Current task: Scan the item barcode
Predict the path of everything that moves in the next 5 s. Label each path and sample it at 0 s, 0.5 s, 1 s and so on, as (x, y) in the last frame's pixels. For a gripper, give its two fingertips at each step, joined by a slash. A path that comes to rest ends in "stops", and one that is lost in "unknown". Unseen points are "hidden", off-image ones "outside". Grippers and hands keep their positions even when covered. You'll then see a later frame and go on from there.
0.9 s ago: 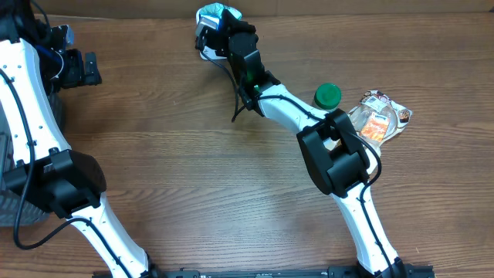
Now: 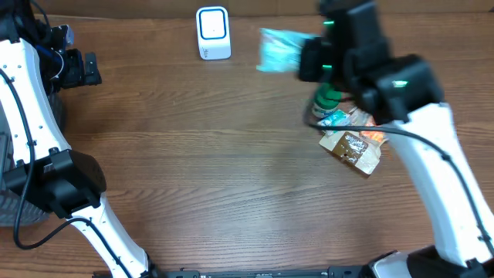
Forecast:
teal plastic packet: (286, 51) (311, 80) (336, 108) (360, 137) stops
robot's left gripper: (62, 89)/(102, 80) (62, 89)/(102, 80) (62, 89)/(102, 80) (62, 89)/(102, 80) (62, 89)/(102, 80) (62, 89)/(102, 80) (62, 89)/(102, 80) (62, 89)/(102, 80) (62, 89)/(102, 80) (62, 89)/(102, 80) (78, 72)/(122, 69)
robot's right gripper: (313, 59)/(313, 59) (399, 101)/(399, 101) (374, 122)/(390, 131) (379, 95)/(401, 108) (381, 119)/(426, 132) (391, 102)/(440, 104) (356, 139)/(396, 132) (344, 156)/(381, 151) (341, 159)/(377, 153) stops

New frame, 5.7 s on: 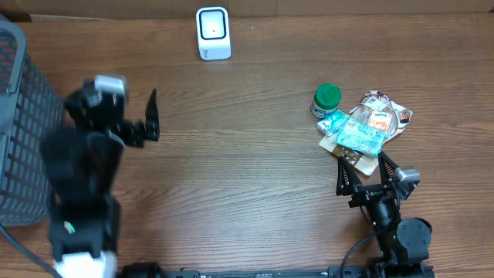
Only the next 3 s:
robot's left gripper: (102, 85)/(154, 94) (126, 149)/(172, 156) (134, 157)/(176, 167) stops

